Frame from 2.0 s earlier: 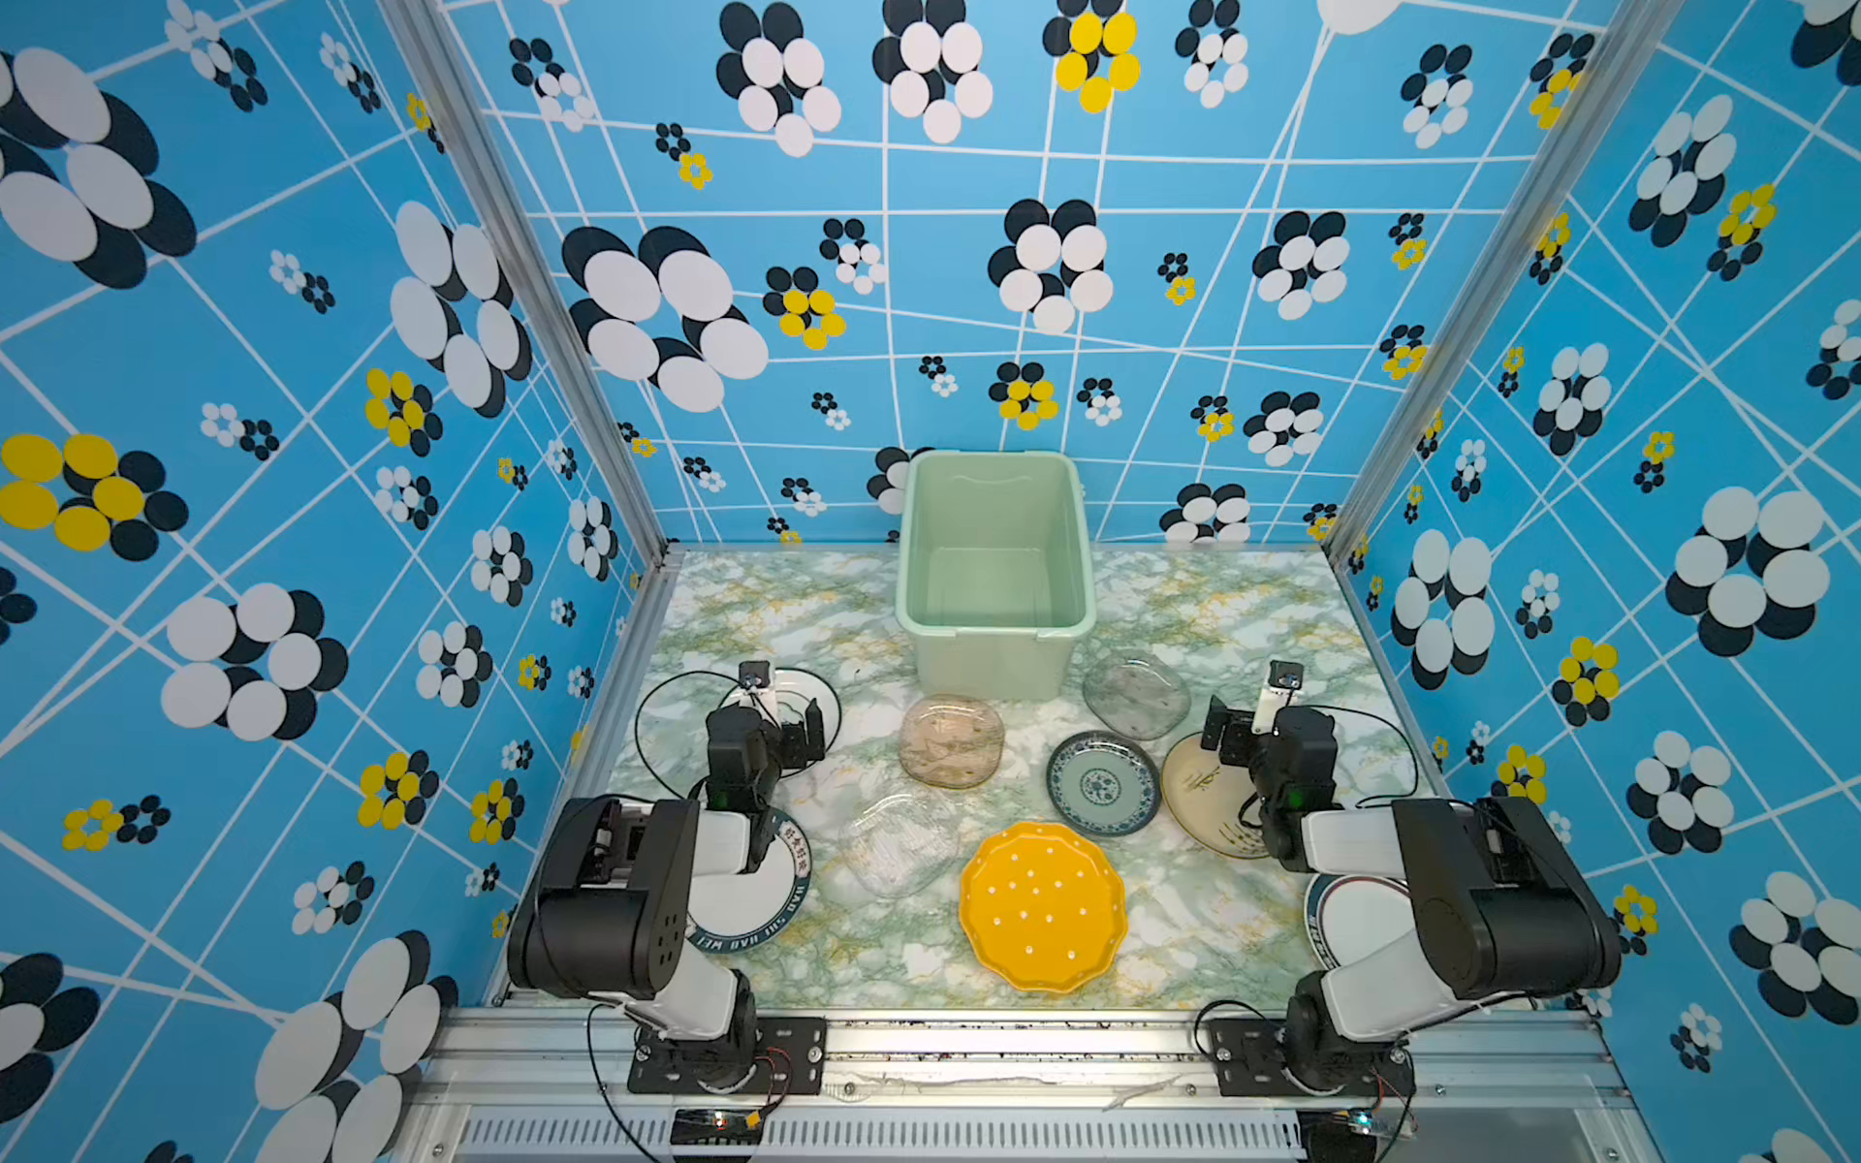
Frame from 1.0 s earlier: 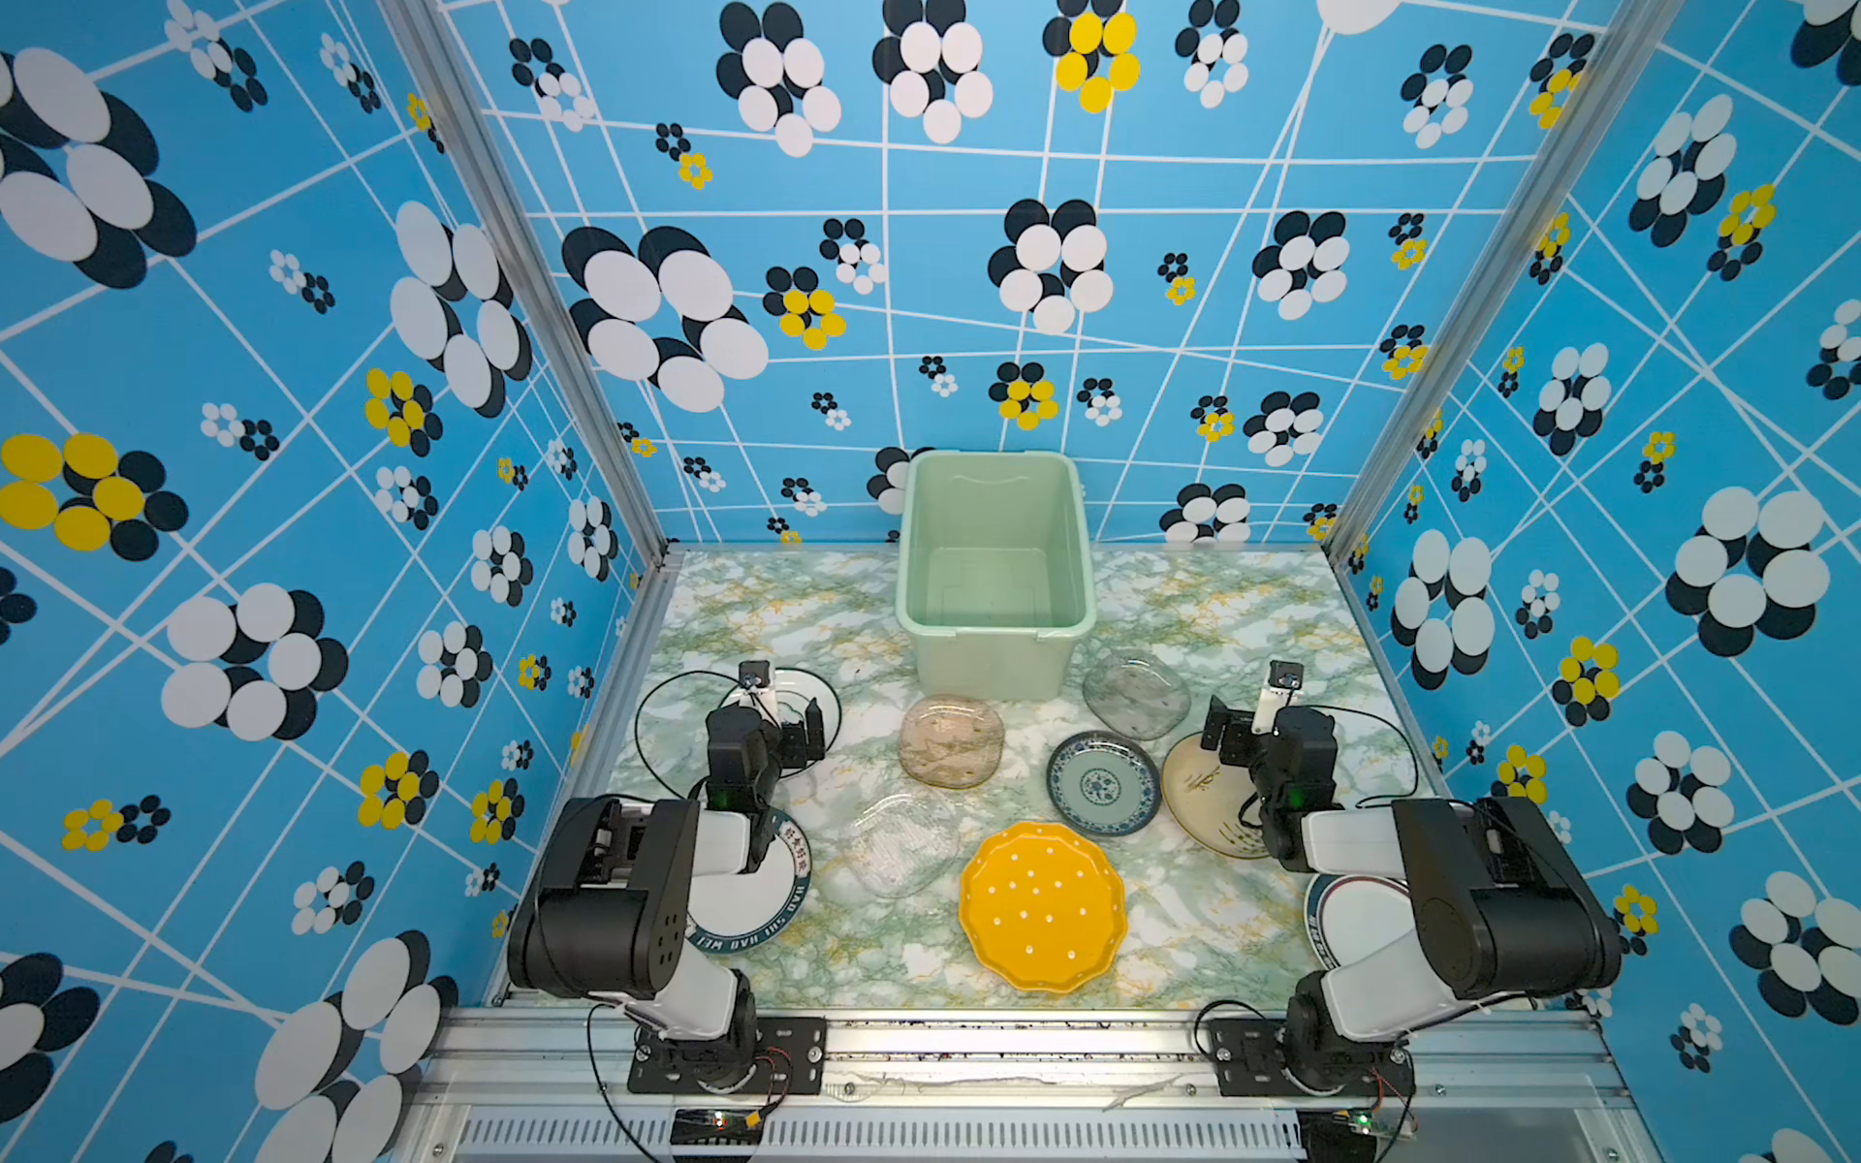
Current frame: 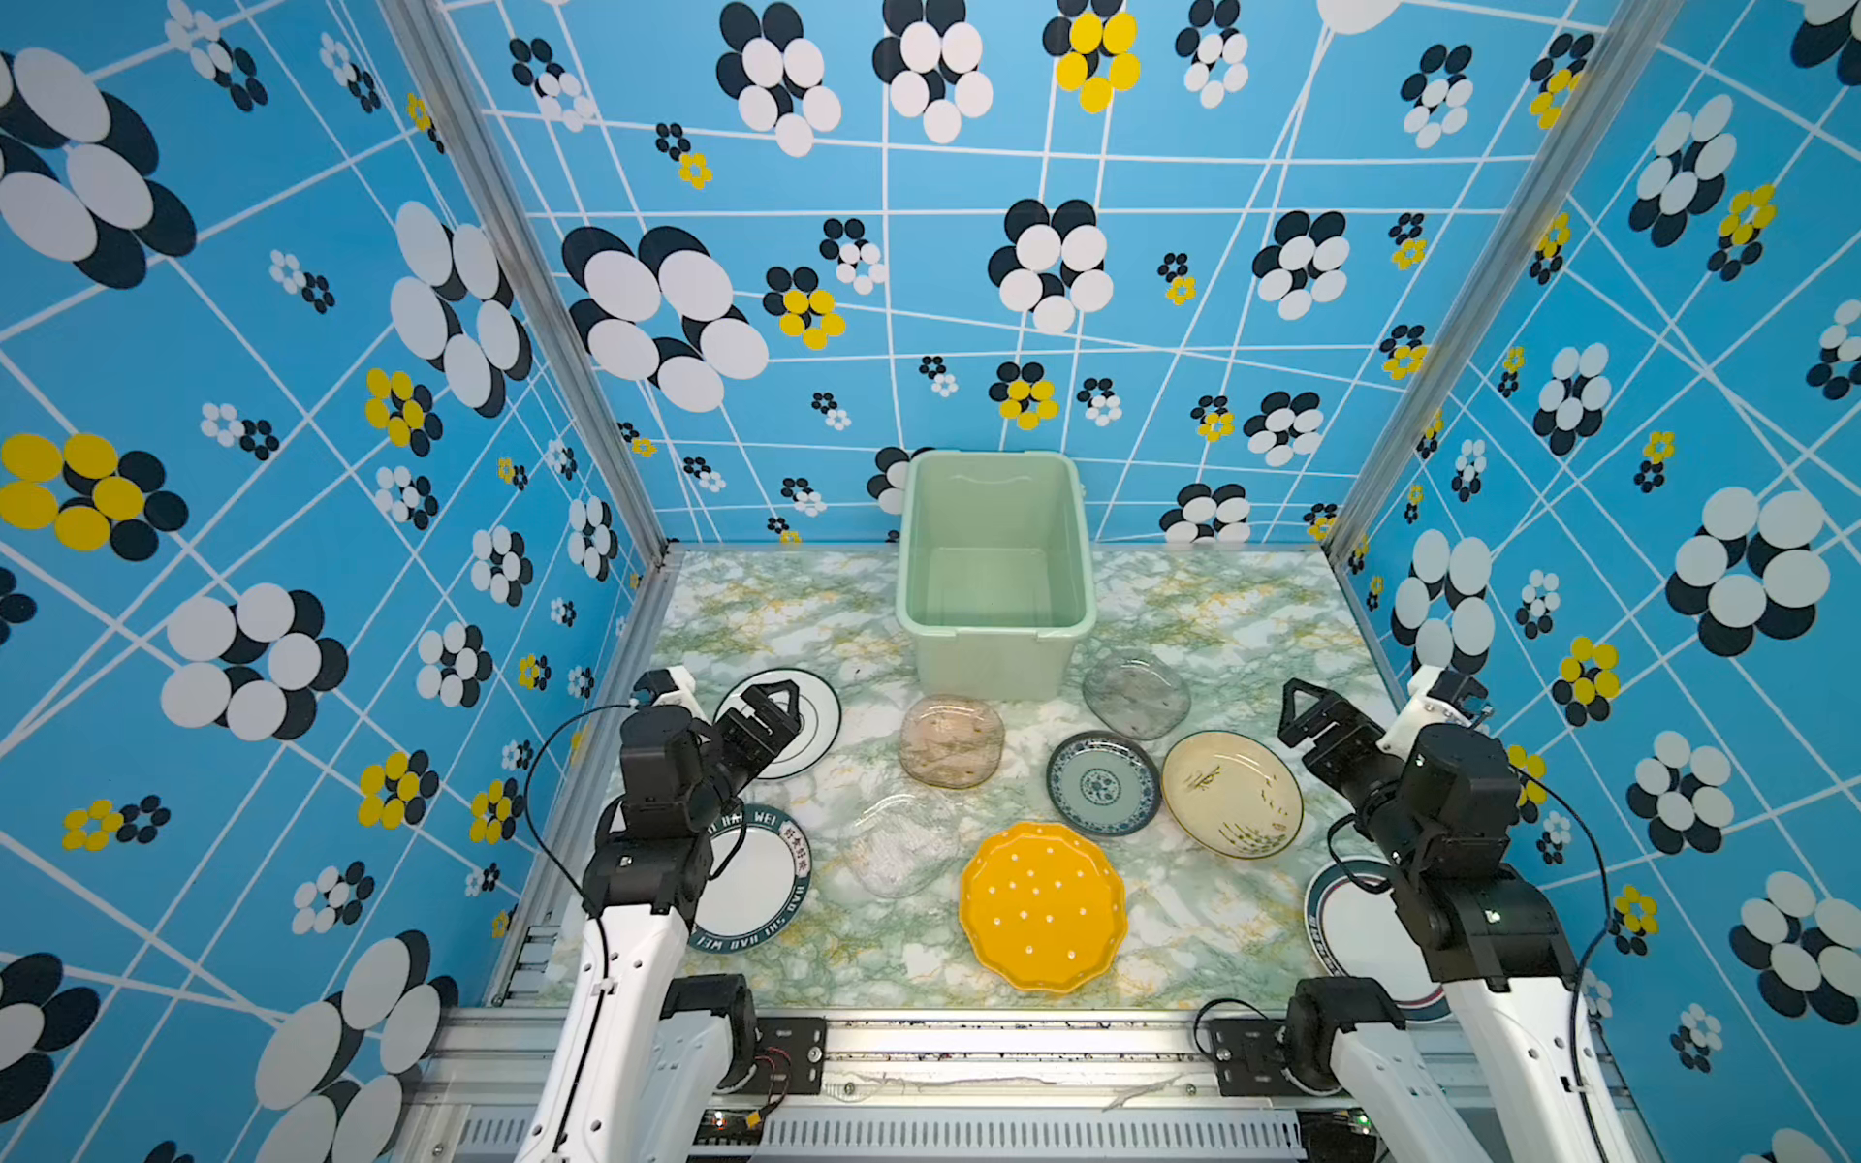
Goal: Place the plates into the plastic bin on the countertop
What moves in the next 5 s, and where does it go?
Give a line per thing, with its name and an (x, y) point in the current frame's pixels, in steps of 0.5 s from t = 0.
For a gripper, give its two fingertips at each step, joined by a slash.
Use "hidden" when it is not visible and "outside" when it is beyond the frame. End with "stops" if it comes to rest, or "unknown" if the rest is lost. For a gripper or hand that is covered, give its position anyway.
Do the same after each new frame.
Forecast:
robot's left gripper: (751, 732)/(795, 687) (890, 809)/(949, 775) (913, 898)/(973, 857) (918, 925)/(979, 877) (934, 928)/(993, 880) (951, 914)/(1007, 876) (961, 913)/(1009, 882) (960, 919)/(999, 896) stops
robot's right gripper: (1289, 685)/(1347, 731) (1208, 769)/(1257, 819) (1132, 875)/(1185, 920) (1099, 862)/(1157, 900) (1090, 855)/(1148, 888) (1083, 852)/(1140, 882) (1065, 870)/(1119, 899) (1060, 872)/(1106, 899) (1064, 870)/(1104, 895) (1049, 903)/(1080, 919) (1047, 892)/(1066, 903)

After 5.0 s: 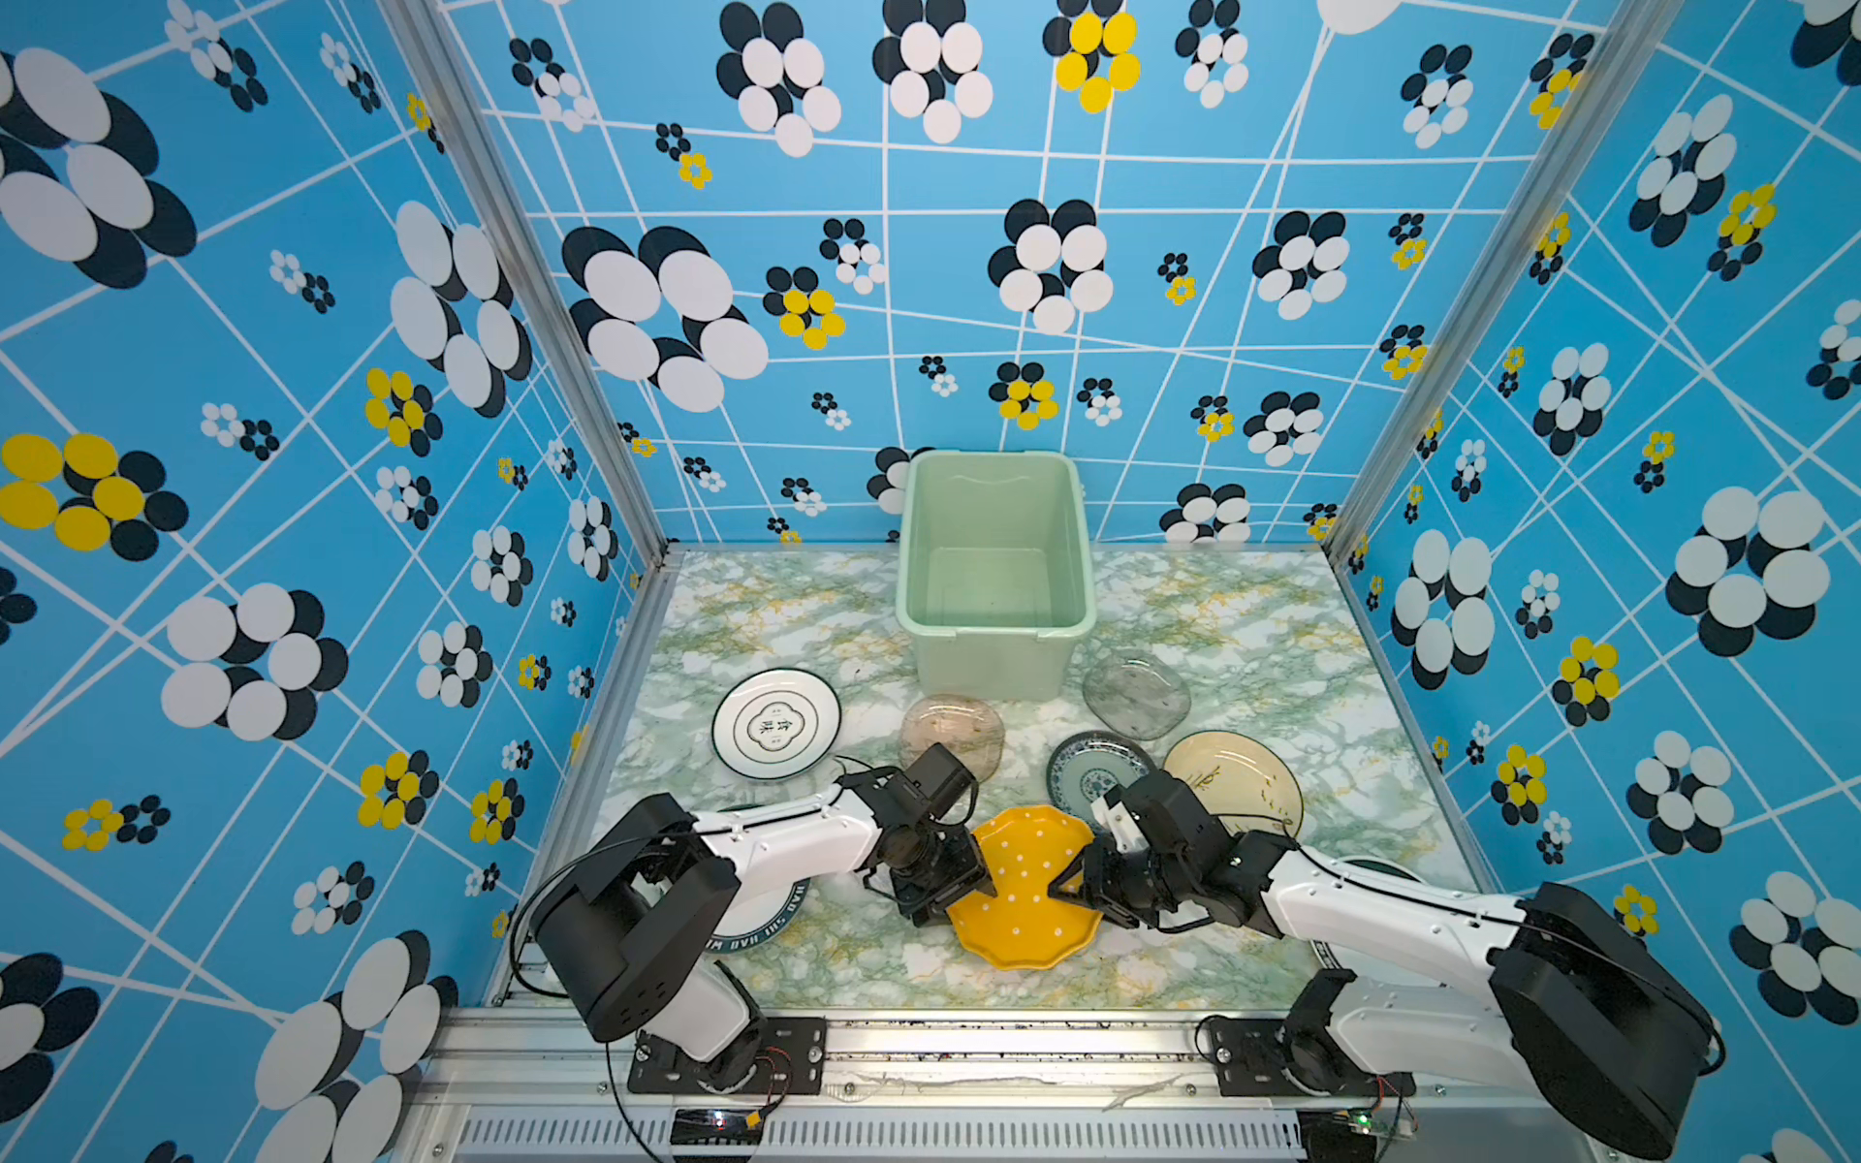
yellow polka-dot plate: (1024, 887) (1035, 875) (1079, 864) (1071, 751) (1042, 606) (1011, 525) (990, 504) (981, 528) (977, 536) (975, 559) (973, 568)
robot's left gripper: (960, 919)/(997, 895) (969, 911)/(1011, 885) (1000, 829)/(1066, 801) (922, 704)/(987, 693) (837, 639)/(911, 633) (875, 580)/(947, 576) (808, 557)/(877, 537) (825, 559)/(890, 542) (831, 560)/(895, 545) (830, 578)/(894, 563) (827, 583)/(892, 568)
robot's right gripper: (1047, 892)/(1066, 903) (1063, 878)/(1074, 883) (1106, 866)/(1118, 870) (1116, 787)/(1127, 794) (1058, 616)/(1067, 629) (1017, 531)/(1021, 545) (1000, 508)/(1002, 523) (997, 533)/(997, 547) (991, 540)/(990, 554) (988, 563)/(986, 576) (987, 571)/(985, 584)

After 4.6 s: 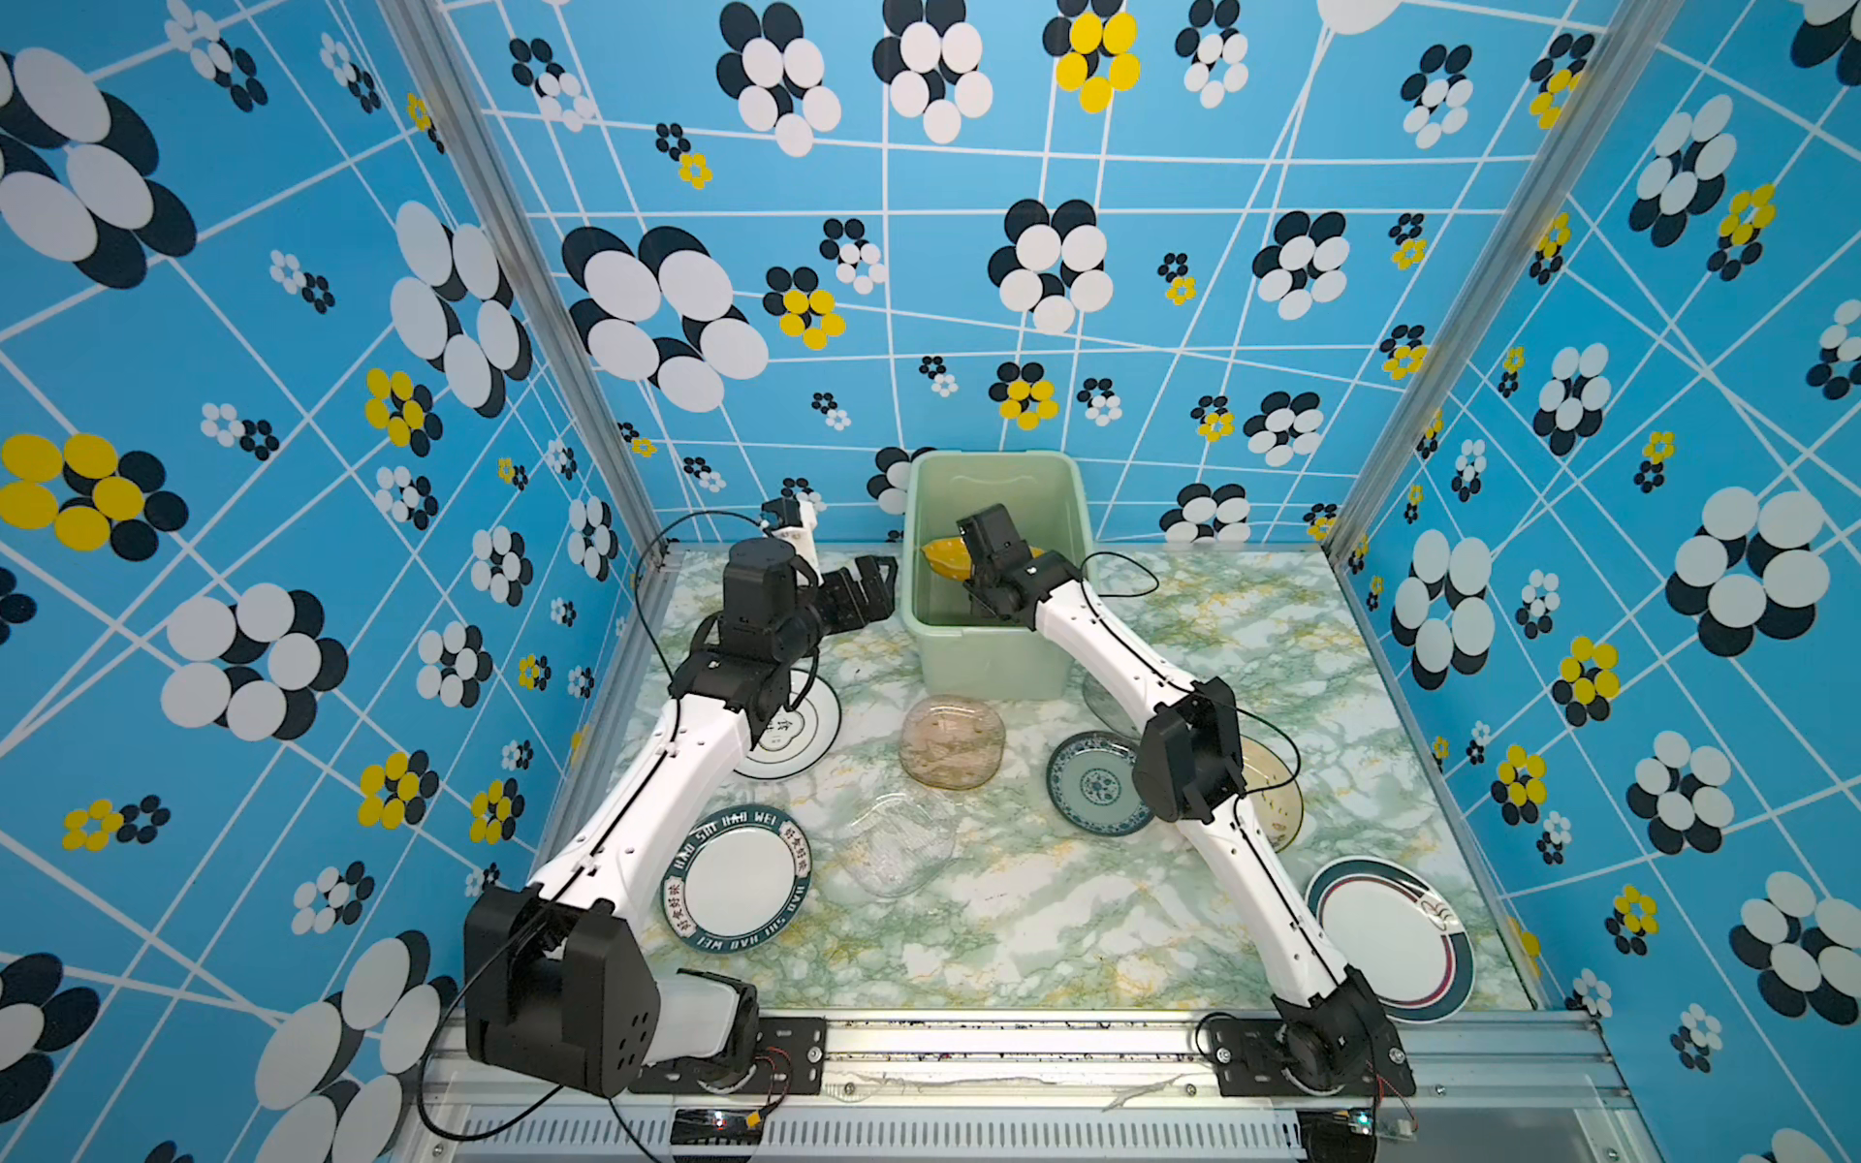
robot's left gripper: (829, 578)/(894, 563) (827, 584)/(892, 570) (824, 593)/(890, 580) (818, 595)/(886, 582) (817, 595)/(884, 582) (817, 597)/(884, 583) (815, 600)/(882, 585) stops
robot's right gripper: (987, 565)/(986, 579) (986, 571)/(985, 584) (984, 572)/(983, 584) (983, 568)/(981, 586) (981, 566)/(978, 592) (980, 576)/(977, 606) (979, 582)/(976, 613) (979, 582)/(975, 615) (980, 577)/(975, 617) (985, 560)/(979, 620) (983, 570)/(982, 631)

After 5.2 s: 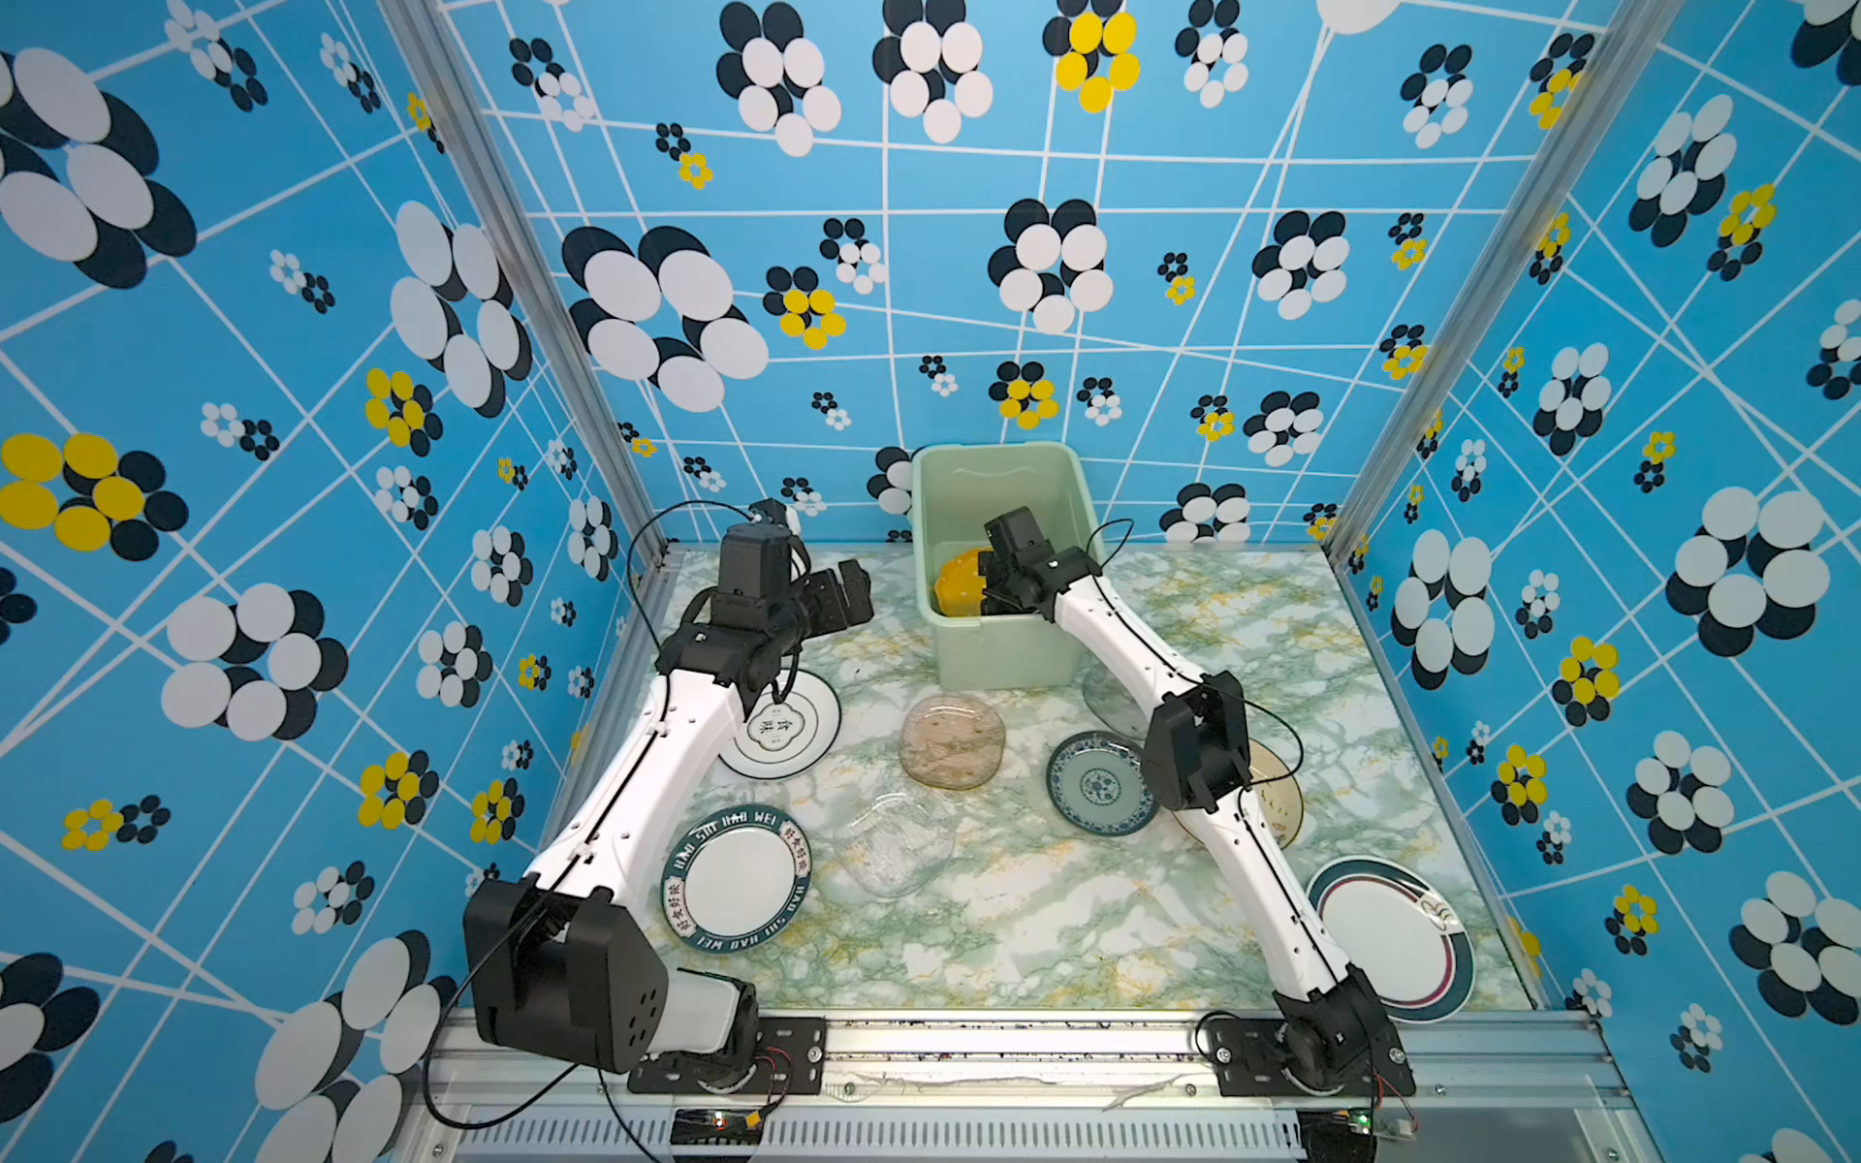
robot's left gripper: (796, 596)/(866, 578) (776, 601)/(847, 581) (748, 629)/(818, 598) (777, 648)/(843, 618) (776, 680)/(841, 640) (722, 750)/(774, 691) (704, 751)/(744, 692) (696, 741)/(736, 687) (703, 728)/(736, 673) (706, 731)/(737, 677) (718, 722)/(749, 672)
robot's right gripper: (985, 576)/(988, 637) (983, 575)/(995, 634) (966, 492)/(1000, 543) (986, 517)/(1031, 545) (985, 585)/(1026, 599) (846, 623)/(890, 616) (807, 683)/(855, 680) (795, 706)/(845, 711) stops

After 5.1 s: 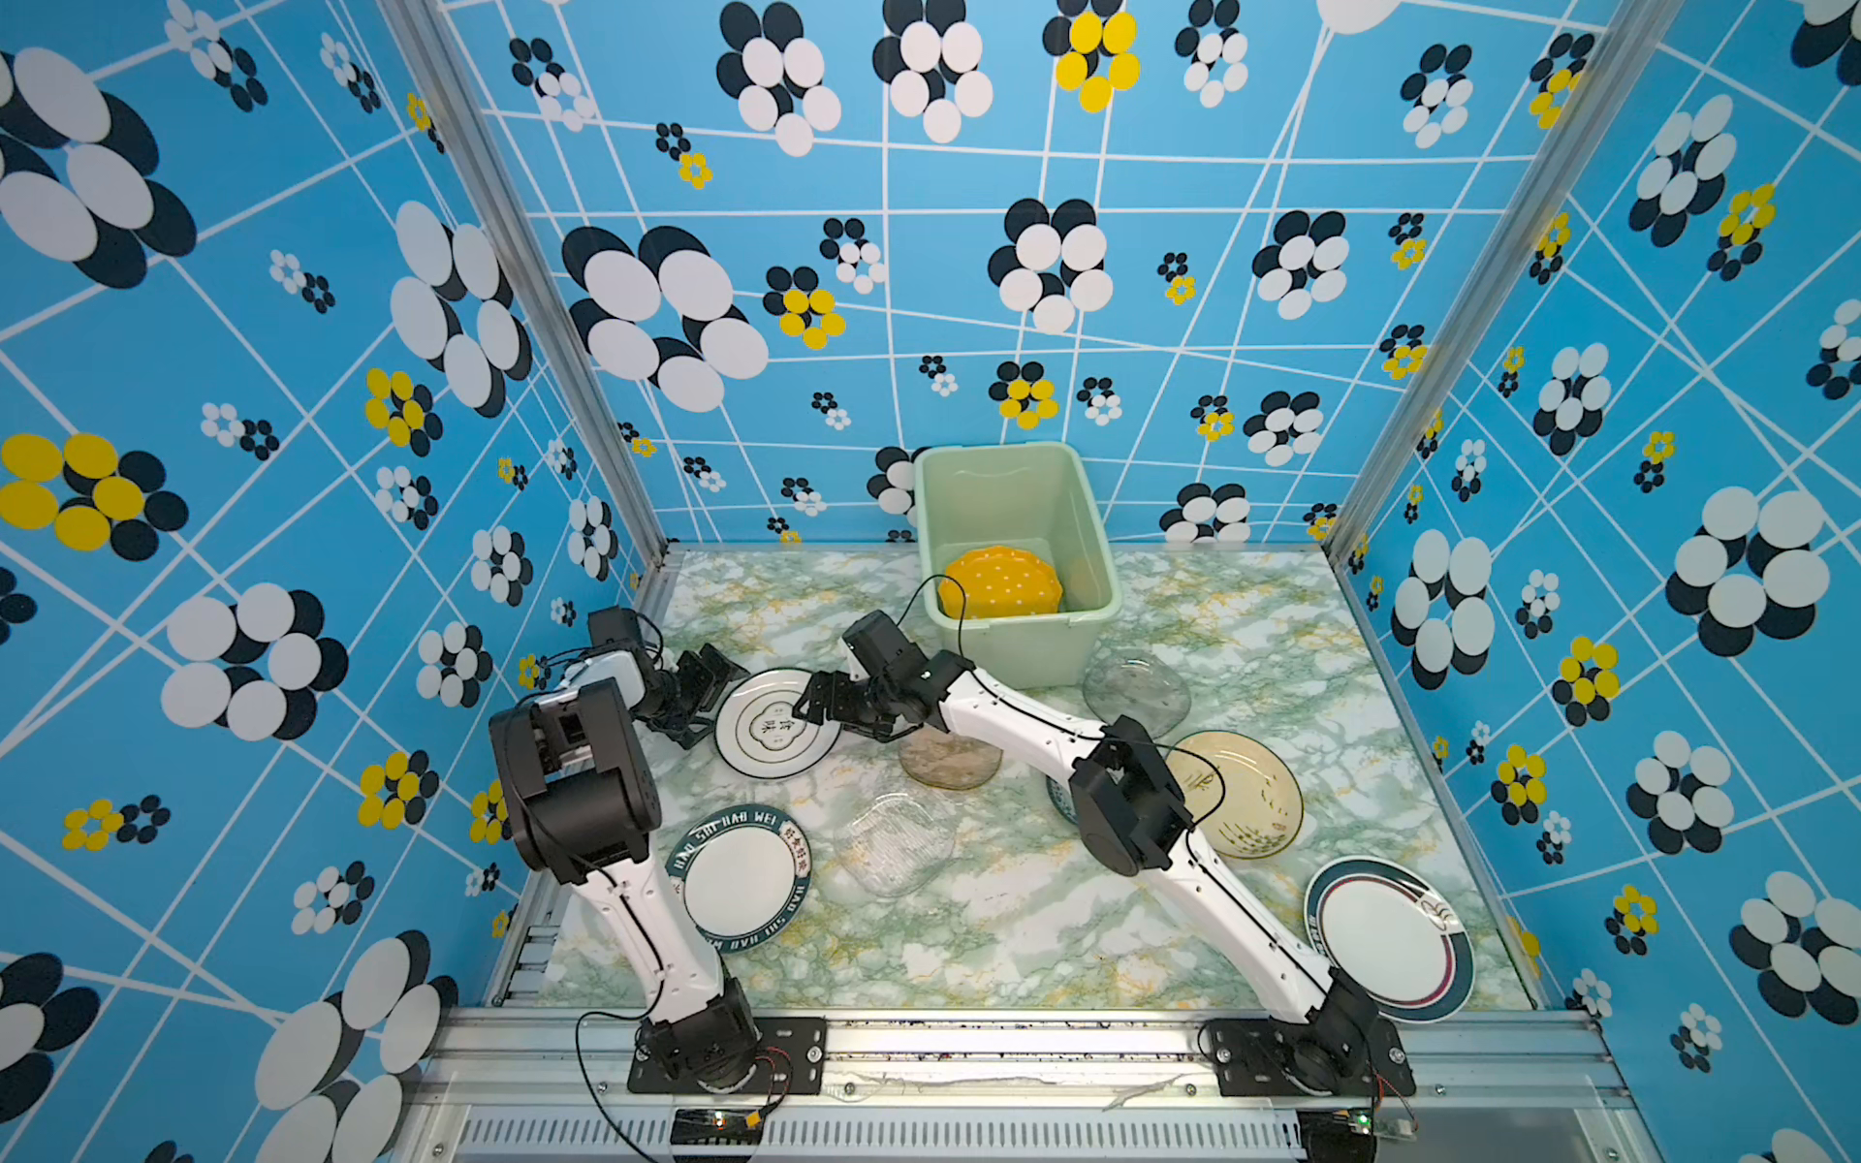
white plate with thin dark rim: (776, 721) (779, 715) (782, 704) (782, 698) (796, 679) (842, 622) (916, 541) (967, 505) (998, 503) (1008, 525) (998, 526)
robot's left gripper: (719, 722)/(748, 673) (724, 720)/(752, 675) (731, 719)/(759, 674) (731, 719)/(759, 673) (717, 673)/(738, 624) (724, 629)/(747, 575) (785, 606)/(831, 565) (850, 552)/(914, 549) (868, 548)/(934, 563) (878, 542)/(943, 562) (893, 515)/(956, 538)
robot's right gripper: (793, 712)/(838, 724) (796, 709)/(826, 719) (803, 708)/(814, 713) (803, 700)/(807, 702) (821, 682)/(826, 683) (861, 626)/(866, 626) (947, 537)/(952, 538) (1010, 496)/(1014, 500) (1016, 514)/(1019, 520) (1024, 532)/(1025, 538) (1011, 538)/(1012, 544)

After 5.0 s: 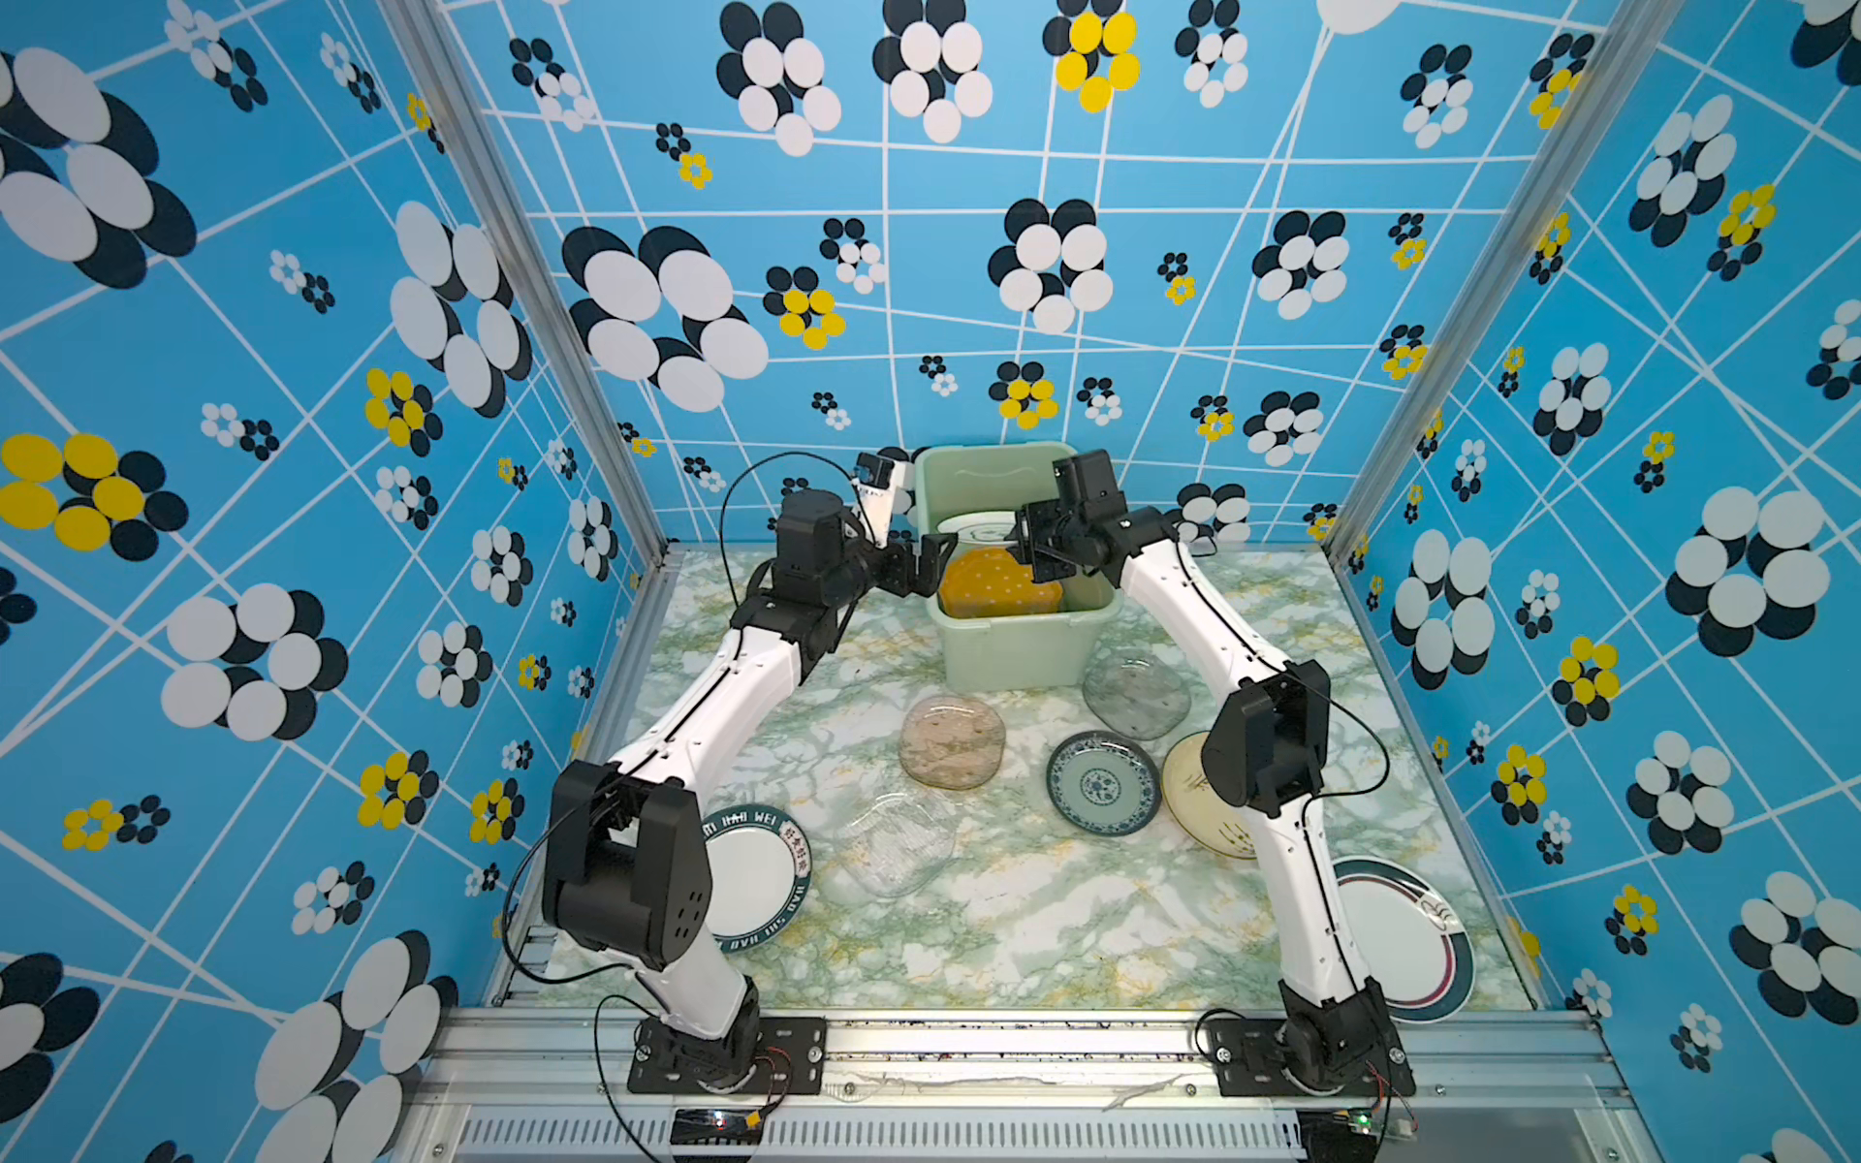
white plate with thin dark rim: (997, 526) (994, 525) (999, 522) (996, 533) (991, 552) (989, 564) (989, 571) stops
robot's left gripper: (894, 515)/(956, 537) (895, 507)/(957, 528) (875, 504)/(937, 522) (852, 516)/(916, 531) (823, 534)/(891, 549) (812, 547)/(881, 568) (800, 548)/(872, 568) (797, 553)/(869, 572) (796, 546)/(868, 560) (790, 535)/(862, 546) (784, 527)/(858, 537)
robot's right gripper: (1009, 538)/(1010, 544) (1002, 532)/(1002, 538) (1011, 524)/(1010, 530) (1007, 539)/(1006, 545) (993, 571)/(992, 577) (995, 570)/(994, 576) (996, 576)/(994, 587) (996, 570)/(993, 591) (997, 570)/(991, 602) stops

